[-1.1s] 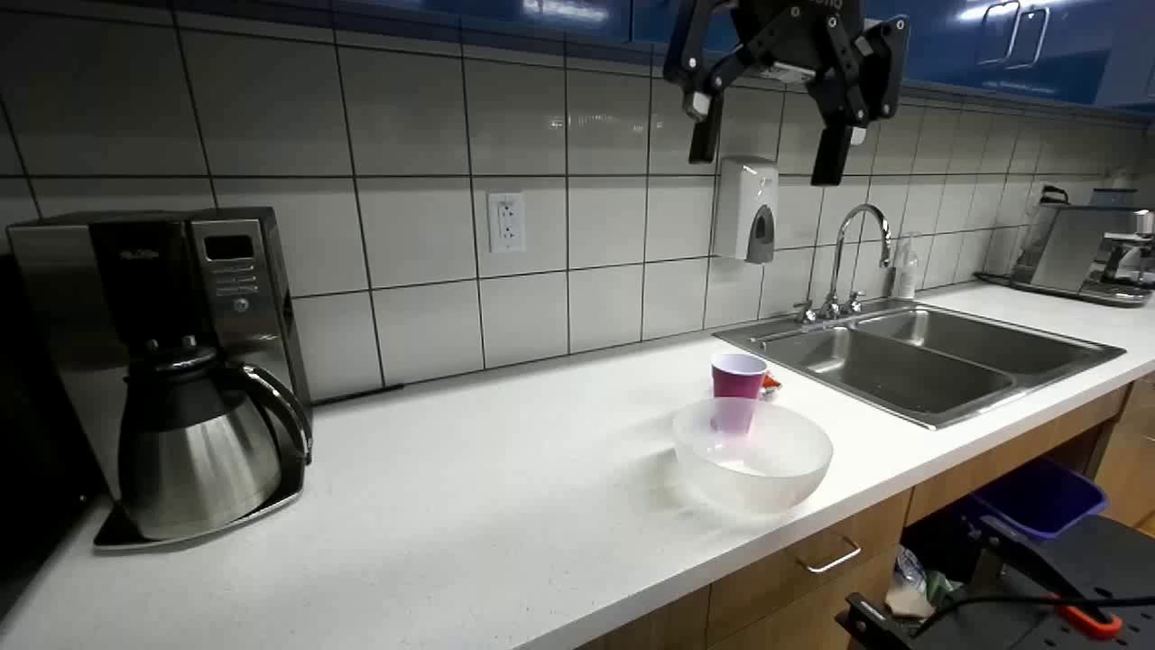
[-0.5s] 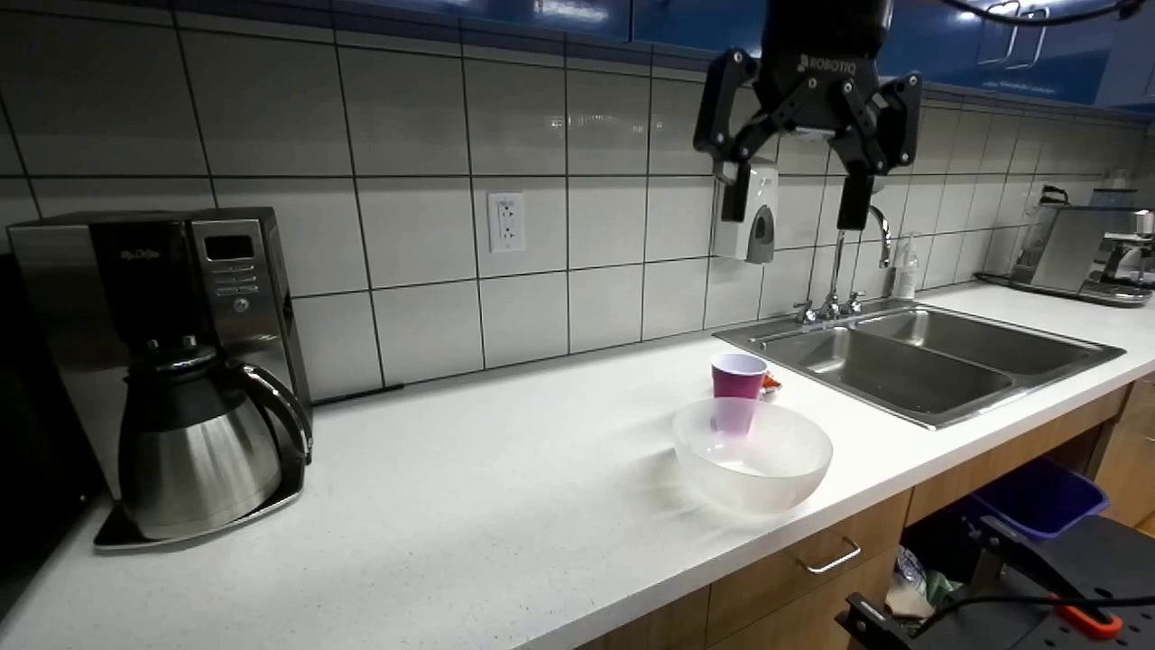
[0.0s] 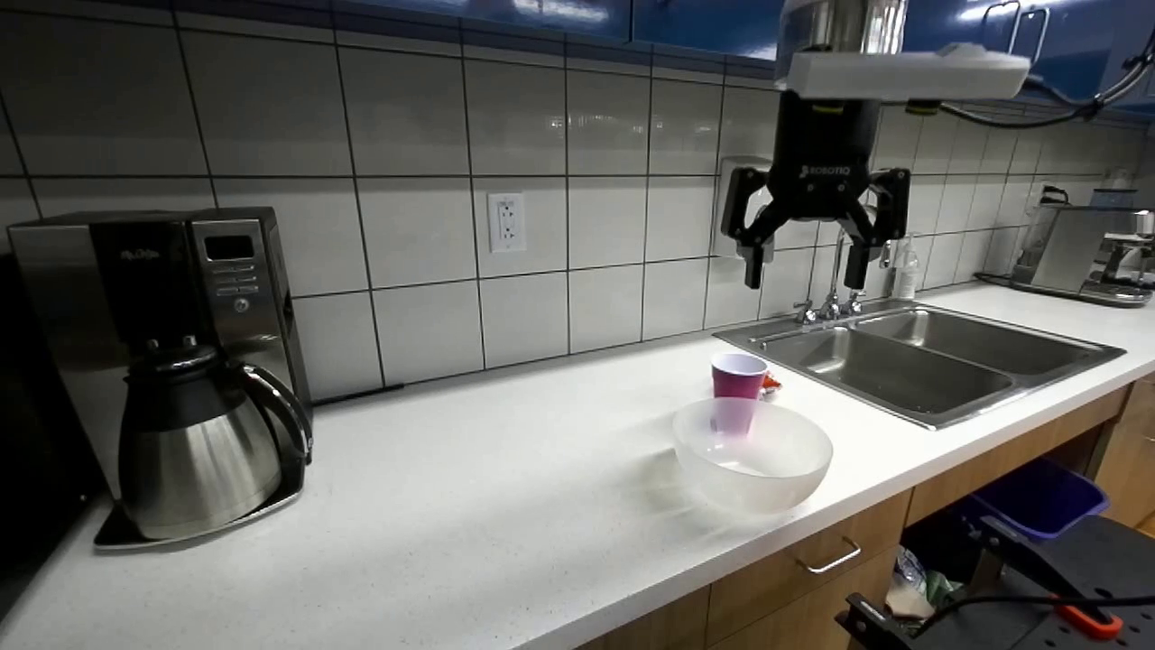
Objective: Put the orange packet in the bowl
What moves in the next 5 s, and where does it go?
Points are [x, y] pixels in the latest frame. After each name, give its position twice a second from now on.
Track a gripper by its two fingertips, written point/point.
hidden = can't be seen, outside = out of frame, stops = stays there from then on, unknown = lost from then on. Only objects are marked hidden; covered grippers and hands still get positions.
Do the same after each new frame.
orange packet: [753, 383] [753, 383] [753, 383] [753, 383] [753, 383] [753, 383] [753, 383] [753, 383] [754, 383] [744, 354] [730, 321]
gripper: [846, 286]/[756, 288] [819, 322]/[743, 321] [794, 333]/[733, 329] [772, 338]/[720, 333] [772, 353]/[724, 346] [772, 363]/[727, 355] [775, 370]/[730, 363] [764, 374]/[739, 370] [753, 375]/[752, 375] [749, 358]/[749, 358] [732, 307]/[731, 307]

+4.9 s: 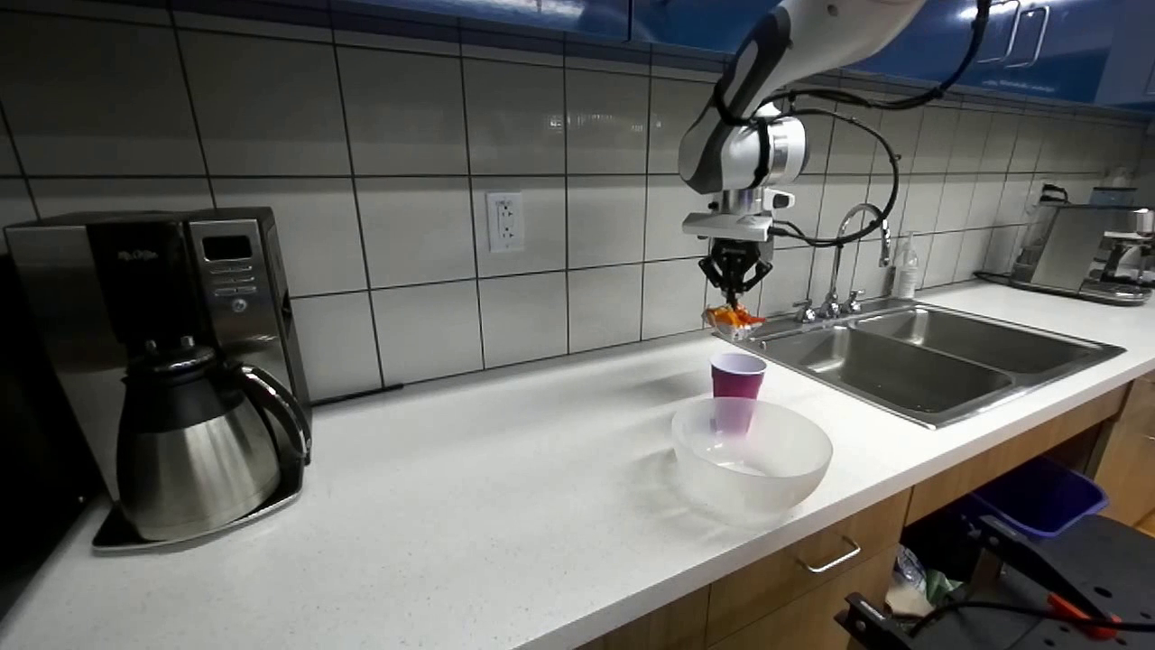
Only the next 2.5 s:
orange packet: [731, 320] [725, 332] [718, 345] [745, 385] [751, 425] [746, 464]
gripper: [733, 311]/[733, 311] [724, 301]/[724, 301] [718, 332]/[717, 332] [743, 371]/[743, 371] [749, 397]/[749, 397] [764, 405]/[729, 406]

